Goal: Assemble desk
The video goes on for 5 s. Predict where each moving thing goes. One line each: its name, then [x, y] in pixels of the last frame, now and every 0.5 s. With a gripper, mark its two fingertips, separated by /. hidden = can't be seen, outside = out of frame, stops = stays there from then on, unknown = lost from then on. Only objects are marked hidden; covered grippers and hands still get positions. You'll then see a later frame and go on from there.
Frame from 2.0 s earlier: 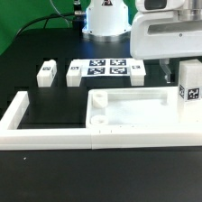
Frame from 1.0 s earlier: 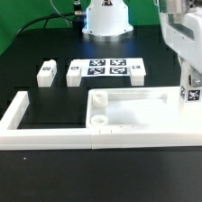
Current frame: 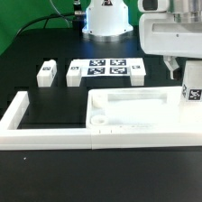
white desk top: [144, 109] [144, 109] [144, 109] [144, 109] [144, 109] [144, 109] [143, 108] [141, 108] [132, 105] stops
white desk leg: [193, 92] [193, 92] [189, 92] [190, 92] [192, 92] [192, 92] [191, 92] [186, 92] [174, 92] stops
gripper: [180, 80]/outside [179, 83]/outside [182, 82]/[198, 85] [193, 80]/[196, 87] [191, 78]/[197, 90] [193, 72]/outside [176, 81]/outside [180, 82]/outside [167, 81]/[184, 86] [166, 78]/[184, 83] [166, 53]/[200, 57]

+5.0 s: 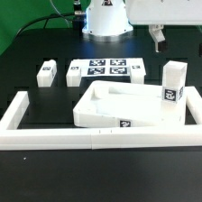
gripper: [166, 53]/[200, 57] [167, 54]/[200, 58] [161, 48]/[195, 50] [147, 60]/[180, 59] [135, 64]/[164, 61] [125, 68]/[152, 66] [126, 66]/[153, 64] [123, 68]/[150, 67] [123, 71]/[149, 70] [124, 72]/[150, 72] [130, 72]/[142, 72]

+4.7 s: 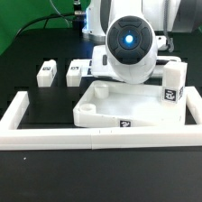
white desk leg: hidden hidden hidden [117, 47] [108, 46] [100, 52] [95, 62] [86, 67] [81, 71] [89, 74] [87, 76]
gripper: [126, 72]/[147, 72] [130, 72]/[141, 72] [127, 59]/[139, 60] [106, 52]/[119, 52] [95, 39]/[110, 39] [92, 41]/[108, 40] [87, 47]/[103, 47] [72, 47]/[87, 48] [78, 54]/[93, 55] [83, 58]/[98, 59] [80, 60]/[95, 61]

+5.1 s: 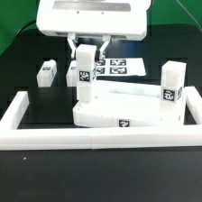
white desk leg: [172, 92] [167, 92] [167, 92] [167, 92] [168, 91] [170, 91] [171, 91] [175, 86] [179, 80] [181, 78] [181, 78]
white desk leg: [86, 76] [84, 81] [83, 81] [83, 81] [83, 81] [83, 81] [84, 81] [91, 86] [97, 90] [101, 92] [100, 92]
gripper: [80, 60]/[95, 62] [78, 65]/[93, 66] [70, 64]/[102, 67] [69, 64]/[102, 67] [68, 61]/[101, 61] [65, 70]/[97, 71] [76, 71]/[88, 72] [89, 76]/[96, 80] [97, 78]/[97, 84] [96, 77]/[94, 86] [92, 73]/[113, 80]

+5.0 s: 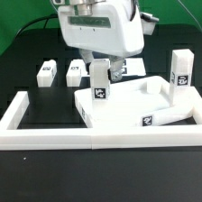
white desk top: [133, 104] [133, 104] [133, 105] [139, 107] [143, 108] stops
white desk leg: [181, 78] [181, 78] [181, 79] [186, 86] [190, 92] stops
white desk leg: [100, 92] [100, 92] [98, 92] [97, 94] [96, 95] [96, 95] [97, 95] [101, 96] stops
gripper: [92, 73]/[113, 80] [89, 78]/[122, 80] [96, 78]/[109, 80] [94, 80]/[97, 86] [100, 78]/[97, 89] [96, 79]/[116, 88] [85, 83]/[121, 84] [95, 83]/[111, 84] [96, 81]/[105, 86] [102, 80]/[104, 87] [88, 81]/[112, 88]

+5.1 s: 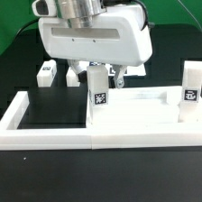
gripper: [87, 82]/[113, 87] [79, 88]/[117, 84] [85, 88]/[110, 85] [89, 85]/[101, 88] [98, 80]/[98, 87] [100, 77]/[100, 91] [94, 81]/[116, 90] [87, 85]/[120, 89] [88, 85]/[103, 89] [86, 85]/[100, 90] [86, 59]/[112, 65]

